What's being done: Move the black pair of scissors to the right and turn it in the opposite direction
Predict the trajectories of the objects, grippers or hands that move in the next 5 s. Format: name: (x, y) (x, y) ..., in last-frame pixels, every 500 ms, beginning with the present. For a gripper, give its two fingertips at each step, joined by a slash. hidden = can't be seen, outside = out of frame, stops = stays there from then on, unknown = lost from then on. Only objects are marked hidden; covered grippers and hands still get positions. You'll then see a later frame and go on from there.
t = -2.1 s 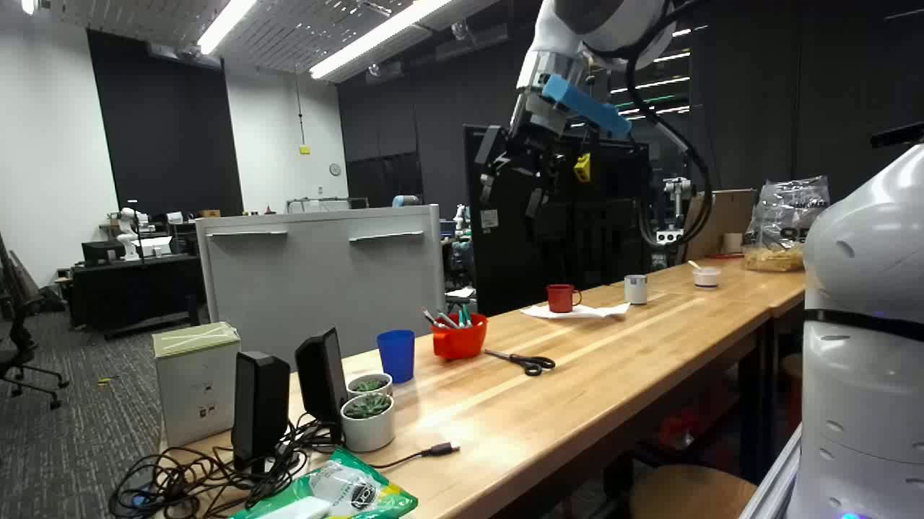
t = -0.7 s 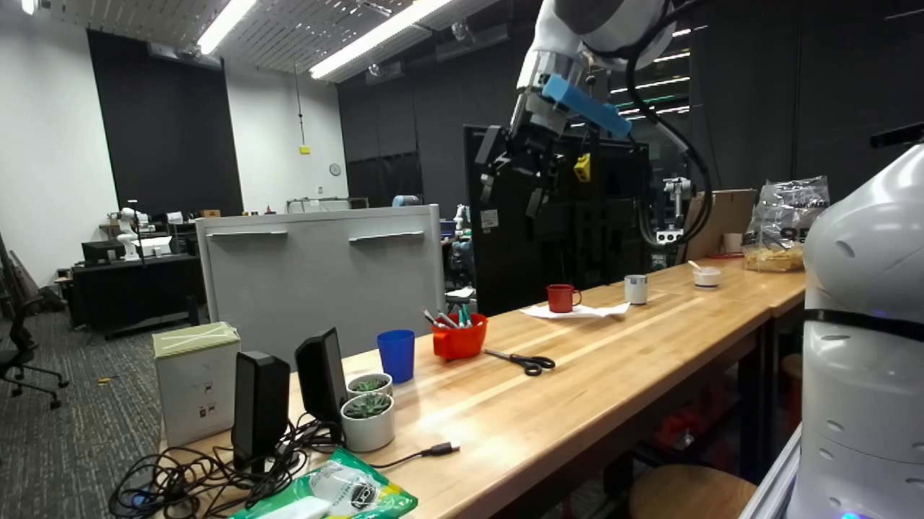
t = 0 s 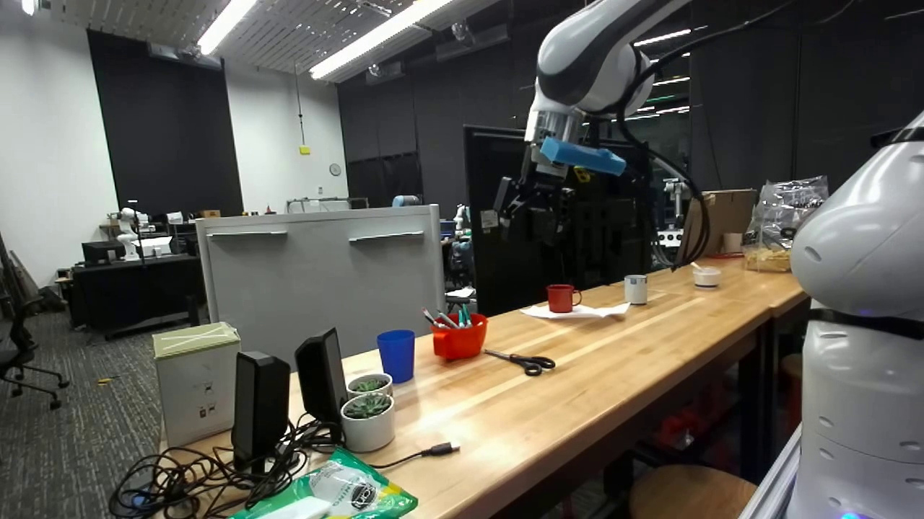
black scissors: (523, 362) (523, 362) (523, 362) (523, 362) (523, 362) (523, 362) (523, 362) (523, 362) (523, 362) (524, 362) (539, 346)
gripper: (546, 247)/(506, 243) (549, 254)/(510, 252) (567, 278)/(530, 282) (586, 302)/(555, 315) (574, 320)/(545, 335) (548, 332)/(518, 344) (537, 343)/(508, 355) (534, 354)/(507, 367) (527, 358)/(507, 366) (516, 363)/(509, 365) (532, 348)/(526, 350)

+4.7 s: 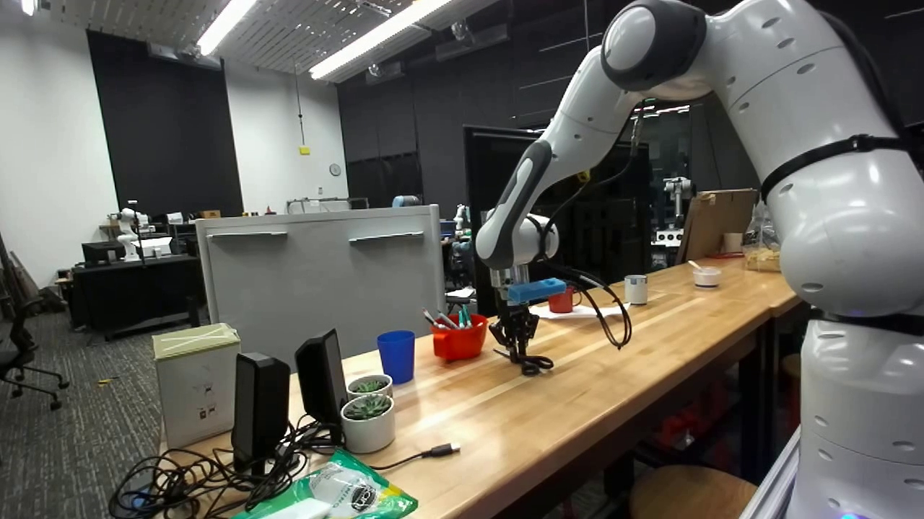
black scissors: (525, 362) (551, 333) (578, 308) (608, 316) (633, 323) (632, 331) (606, 342) (602, 343) stops
gripper: (521, 360)/(514, 363) (541, 329)/(535, 331) (572, 308)/(566, 309) (599, 318)/(593, 319) (625, 323)/(620, 325) (625, 333)/(621, 334) (595, 342)/(591, 343) (589, 341)/(579, 344) (589, 319)/(571, 323) (597, 326)/(575, 328) (605, 342)/(582, 348)

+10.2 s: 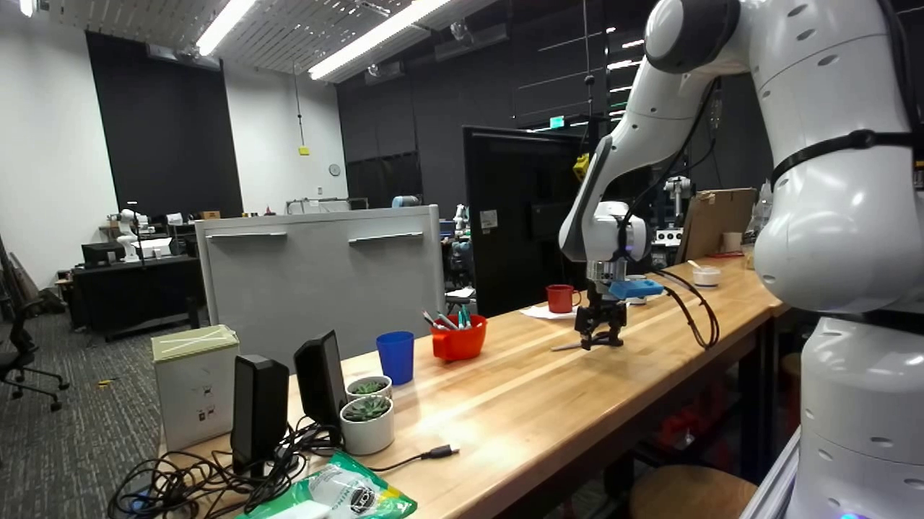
gripper: (611, 345)/(587, 351) (611, 351)/(586, 354) (616, 351)/(590, 354) (621, 351)/(594, 354) (625, 348)/(598, 351) (622, 343)/(595, 345) (651, 334)/(623, 340) (672, 328)/(642, 336) (669, 330)/(640, 337) (668, 336)/(638, 344) (667, 341)/(638, 349)

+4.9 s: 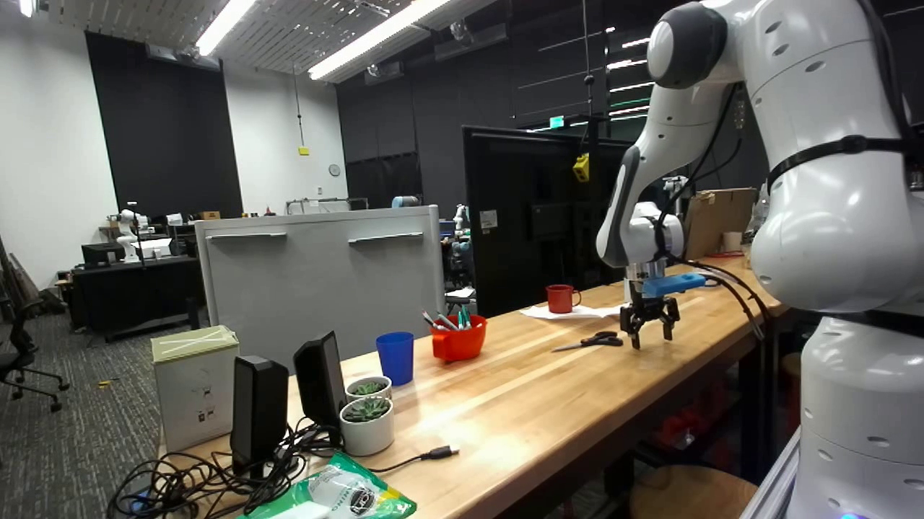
gripper: (667, 340)/(638, 348) (665, 341)/(636, 349) (655, 339)/(627, 347) (651, 339)/(623, 347) (652, 339)/(623, 346) (651, 337)/(622, 345) (646, 335)/(618, 342) (640, 333)/(611, 341) (632, 331)/(604, 339) (627, 329)/(600, 338) (623, 328)/(596, 338)

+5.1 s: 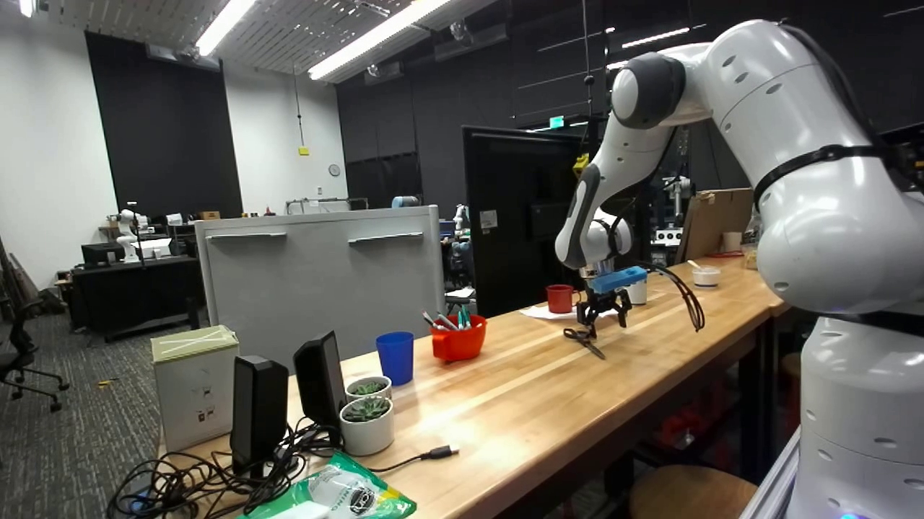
gripper: (622, 328)/(595, 337) (619, 327)/(592, 337) (616, 326)/(590, 337) (615, 326)/(589, 337) (612, 325)/(586, 336) stops

